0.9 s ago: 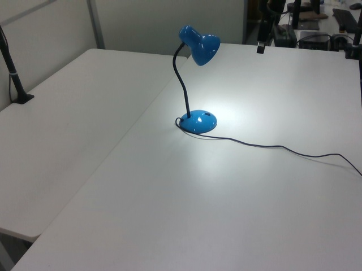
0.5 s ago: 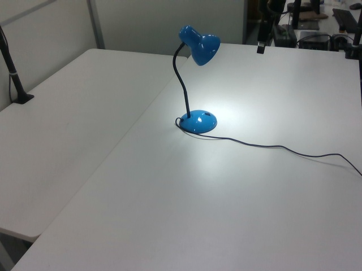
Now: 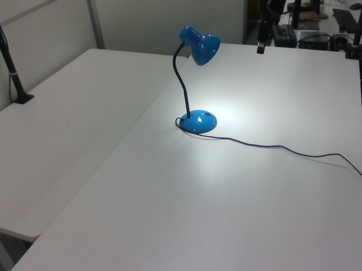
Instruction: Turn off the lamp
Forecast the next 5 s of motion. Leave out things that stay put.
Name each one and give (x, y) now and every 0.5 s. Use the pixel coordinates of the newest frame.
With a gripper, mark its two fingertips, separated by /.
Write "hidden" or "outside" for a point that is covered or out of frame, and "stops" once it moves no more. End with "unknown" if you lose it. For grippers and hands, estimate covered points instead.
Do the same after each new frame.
gripper: (265, 43)/(260, 54) (263, 47)/(266, 58) (264, 64)/(269, 71) (249, 86)/(249, 86) (229, 105)/(229, 105) (217, 111)/(217, 111) (213, 112)/(213, 112) (211, 114)/(211, 114) (209, 114)/(209, 114) (209, 115)/(209, 115) (213, 116)/(213, 116)

